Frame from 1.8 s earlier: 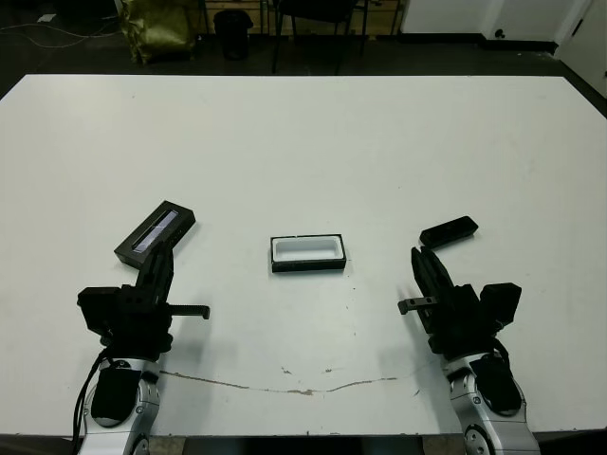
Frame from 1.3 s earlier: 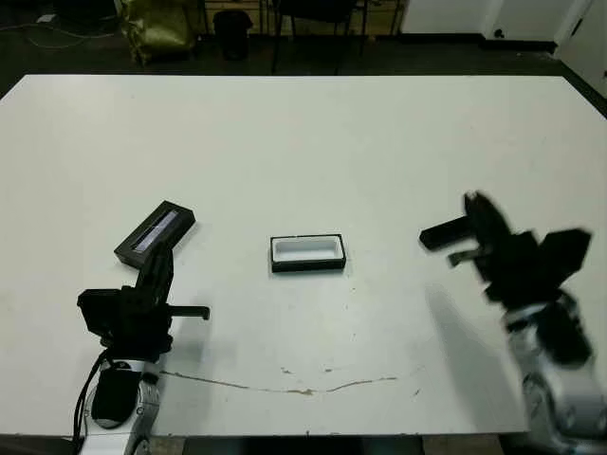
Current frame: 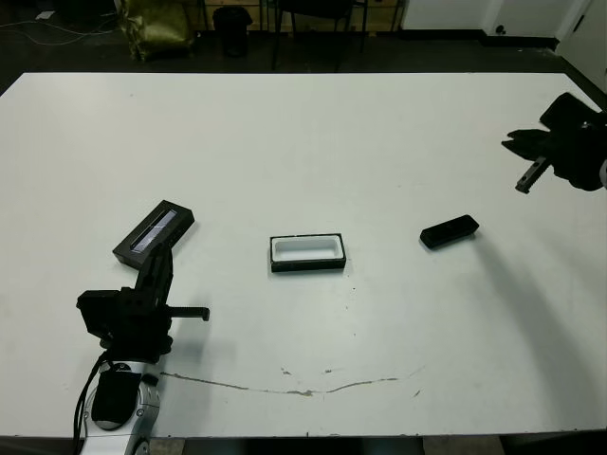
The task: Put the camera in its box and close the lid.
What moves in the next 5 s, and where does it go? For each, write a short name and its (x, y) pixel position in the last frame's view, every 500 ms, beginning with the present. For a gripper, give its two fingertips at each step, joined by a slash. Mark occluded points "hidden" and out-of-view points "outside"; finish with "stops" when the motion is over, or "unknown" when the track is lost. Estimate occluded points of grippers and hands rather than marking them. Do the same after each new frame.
black camera: (449, 232) (449, 232) (449, 232) (449, 232) (449, 232) (449, 232) (448, 232) (444, 233) (435, 235) (421, 237) (410, 240)
right gripper: (501, 143)/(507, 135) (497, 165)/(503, 157) (494, 188)/(498, 179) (490, 201)/(494, 193) (483, 211)/(487, 204) (478, 216)/(482, 208) (475, 221)/(478, 214) (469, 223)/(472, 216) (459, 224)/(462, 216) (443, 223)/(446, 215) (427, 222)/(430, 214)

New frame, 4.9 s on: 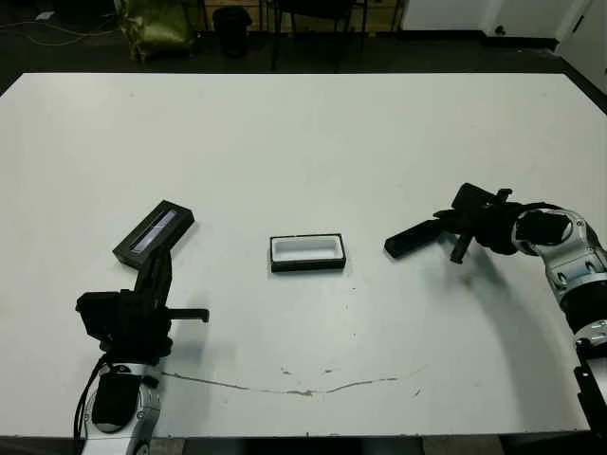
black camera: (413, 239) (401, 243) (395, 248) (388, 253) stops
right gripper: (431, 222)/(433, 214) (414, 221)/(416, 214) (399, 222)/(402, 215) (385, 223)/(388, 215) (413, 192)/(417, 185) (441, 162)/(447, 154) (430, 193)/(434, 185) (408, 239)/(411, 231) (409, 253)/(412, 245) (413, 256)/(416, 248) (404, 250)/(407, 243)

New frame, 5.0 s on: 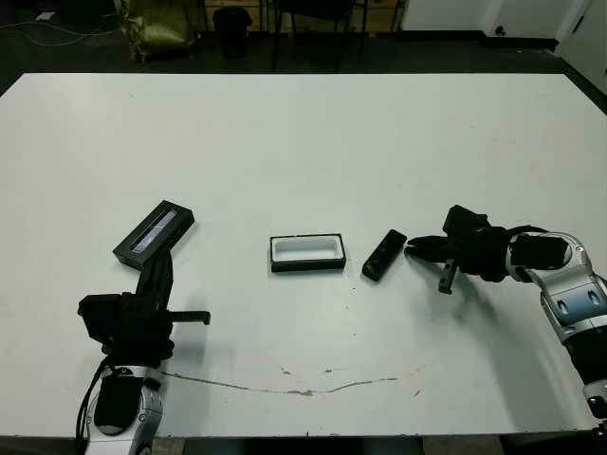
black camera: (385, 255) (381, 254) (376, 253) (370, 252) (364, 254) (360, 254) stops
right gripper: (404, 250)/(407, 243) (396, 247)/(399, 240) (388, 243)/(390, 236) (379, 240)/(381, 233) (369, 240)/(371, 232) (362, 238)/(363, 231) (355, 236)/(357, 228) (366, 221)/(368, 214) (411, 188)/(417, 181) (399, 232)/(408, 225) (386, 252)/(397, 246)

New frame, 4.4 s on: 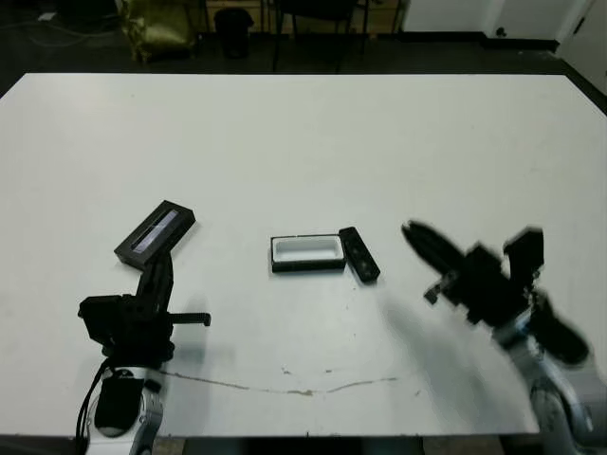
right gripper: (402, 227)/(410, 221) (389, 248)/(399, 242) (376, 269)/(388, 264) (361, 286)/(382, 280) (338, 289)/(392, 275) (332, 280)/(395, 269) (337, 274)/(395, 265) (349, 269)/(397, 264) (351, 263)/(389, 256) (351, 256)/(378, 247) (351, 252)/(370, 240)

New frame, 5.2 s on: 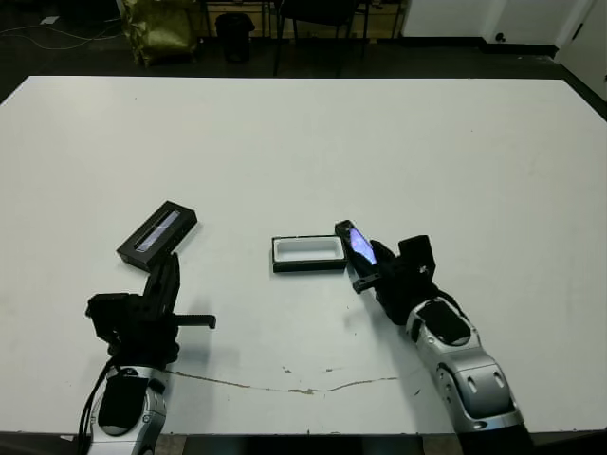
black camera: (358, 246) (420, 200) (392, 169) (366, 159) (344, 180) (324, 207) (317, 233) (322, 247) (312, 249) (305, 249) (304, 250)
right gripper: (352, 252)/(371, 240) (415, 205)/(437, 197) (392, 178)/(408, 162) (370, 169)/(380, 147) (348, 190)/(354, 166) (330, 216)/(332, 191) (321, 240)/(322, 217) (324, 252)/(325, 232) (315, 254)/(317, 234) (307, 256)/(309, 235) (309, 254)/(309, 225)

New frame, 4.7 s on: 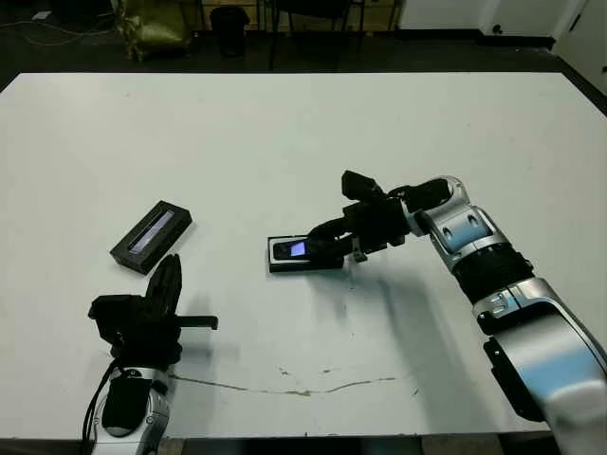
left gripper: (169, 254)/(178, 254) (169, 254)/(178, 254) (169, 254)/(178, 255) (165, 251)/(175, 252) (156, 245)/(166, 246) (150, 239)/(159, 240) (141, 235)/(161, 242) (120, 228)/(171, 249) (104, 225)/(174, 250) (110, 232)/(174, 252) (108, 232)/(170, 252)
right gripper: (306, 256)/(308, 235) (311, 252)/(310, 218) (315, 249)/(312, 201) (334, 245)/(332, 199) (374, 240)/(379, 219) (409, 244)/(418, 241) (408, 252)/(418, 249) (406, 252)/(415, 249) (402, 253)/(411, 251) (399, 257)/(408, 254) (396, 260)/(405, 257)

